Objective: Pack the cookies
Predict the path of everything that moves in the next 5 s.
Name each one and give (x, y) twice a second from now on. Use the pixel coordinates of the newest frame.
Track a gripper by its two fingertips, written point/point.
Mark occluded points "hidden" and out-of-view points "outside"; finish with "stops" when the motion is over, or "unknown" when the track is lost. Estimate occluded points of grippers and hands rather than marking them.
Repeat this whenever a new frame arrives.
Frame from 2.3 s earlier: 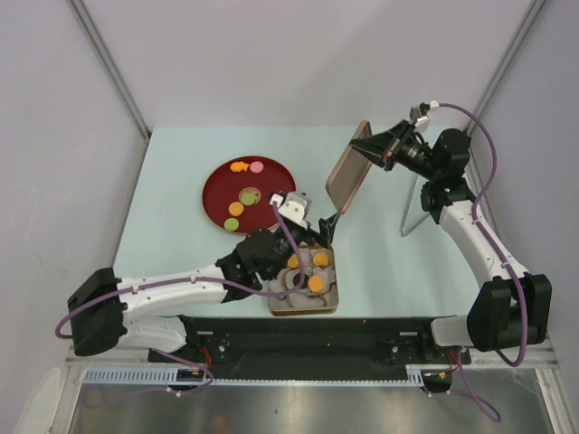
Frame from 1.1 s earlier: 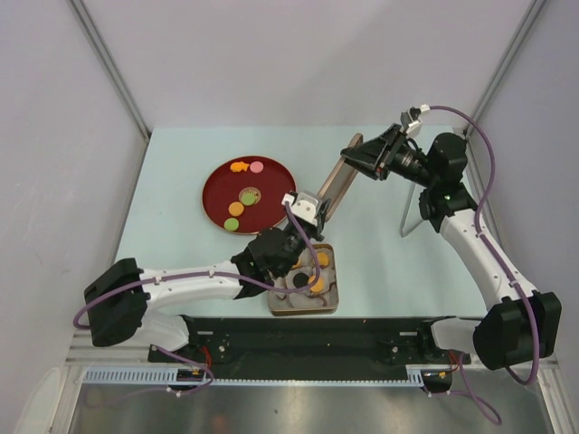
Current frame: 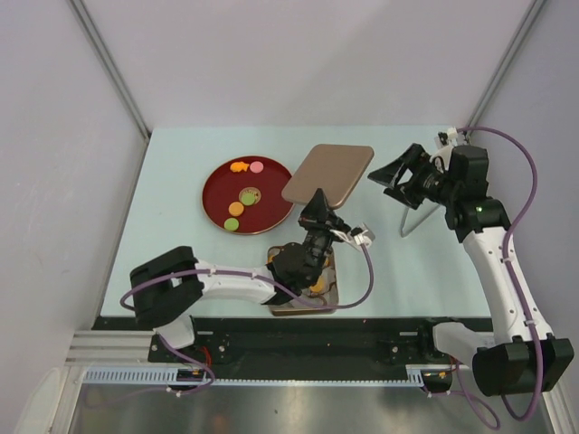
bronze square tin lid: (328, 175) (330, 176) (331, 179) (333, 179) (337, 182) (343, 181) (344, 173) (350, 164) (342, 169) (326, 205) (310, 242)
robot's left gripper: (322, 189)/(324, 191) (329, 194)/(330, 196) (330, 193)/(332, 194) (334, 192)/(335, 194) (337, 196)/(338, 198) (324, 187)/(341, 203) (292, 187)/(318, 200) (279, 193)/(307, 204) (241, 188)/(276, 189) (227, 204)/(255, 196) (220, 209)/(247, 200)
robot's right gripper: (371, 175)/(385, 189) (360, 167)/(372, 180) (375, 168)/(386, 180) (365, 169)/(377, 183) (359, 169)/(361, 172) (366, 166)/(367, 168) (366, 163)/(367, 165) (372, 150)/(373, 152) (363, 151)/(364, 153) (343, 188)/(344, 189) (326, 224)/(327, 225)

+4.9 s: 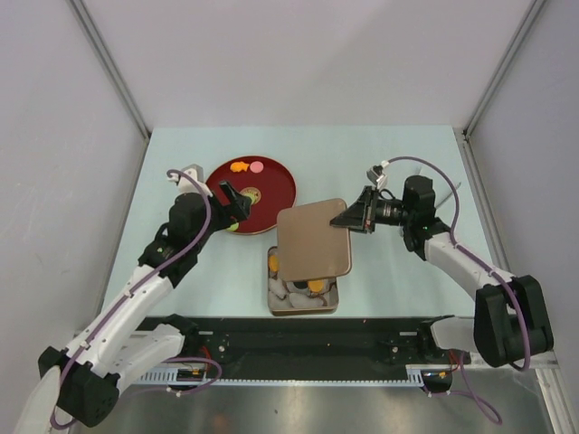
bronze square tin lid: (313, 241) (306, 250) (310, 265) (311, 271) (311, 275) (310, 274) (309, 272) (309, 271) (308, 273) stops
robot's left gripper: (221, 207)/(248, 198) (220, 212)/(247, 203) (229, 221)/(252, 213) (235, 227)/(251, 222) (238, 234)/(253, 230) (242, 239)/(257, 234) (245, 243)/(260, 239) (251, 249)/(264, 245) (258, 253)/(268, 250) stops
robot's right gripper: (330, 222)/(331, 223) (322, 231)/(323, 232) (327, 248)/(327, 249) (331, 259)/(331, 261) (330, 263)/(331, 265) (330, 261)/(331, 262) (328, 256)/(328, 256) (326, 256)/(326, 257) (326, 259)/(326, 261) (325, 262)/(325, 264) (329, 255)/(330, 261)

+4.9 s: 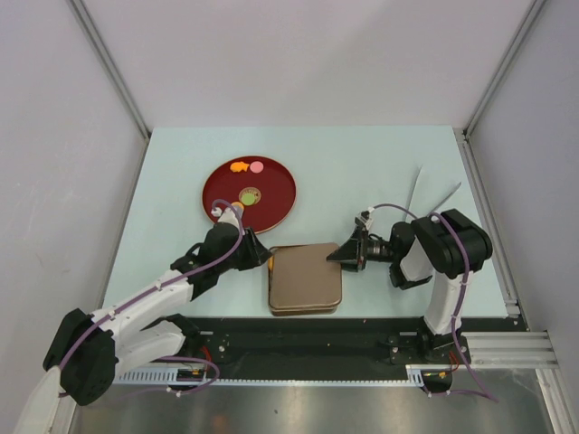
robot's left gripper: (261, 255)/(270, 253) (261, 255)/(270, 253) (262, 256)/(272, 254) (263, 257)/(269, 255) (265, 260)/(271, 259) (265, 260)/(270, 259) (266, 262)/(271, 261) (267, 261)/(271, 260) (261, 262)/(269, 260) (250, 257)/(263, 254) (249, 263)/(249, 263)
robot's right gripper: (327, 257)/(327, 262) (337, 254)/(339, 258) (345, 237)/(345, 237) (345, 261)/(345, 261) (341, 272)/(341, 272) (350, 252)/(350, 252) (339, 267)/(339, 267) (336, 263)/(336, 263) (335, 261)/(335, 261) (341, 251)/(341, 251) (344, 261)/(344, 261)

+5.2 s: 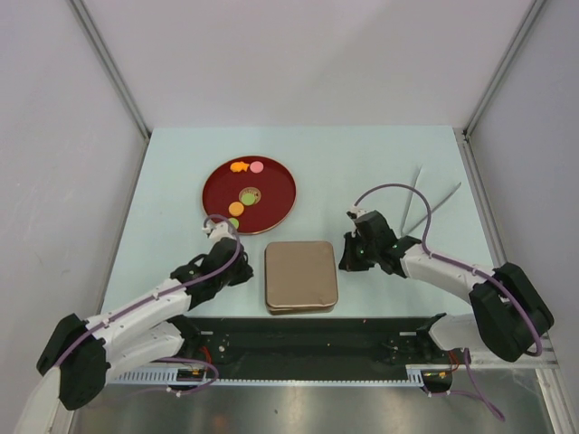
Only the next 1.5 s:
robot's left gripper: (250, 269)/(250, 269) (258, 272)/(258, 272) (259, 271)/(259, 271) (233, 275)/(257, 266)
robot's right gripper: (340, 266)/(340, 266) (334, 262)/(334, 262) (333, 261)/(333, 261) (356, 238)/(356, 238)

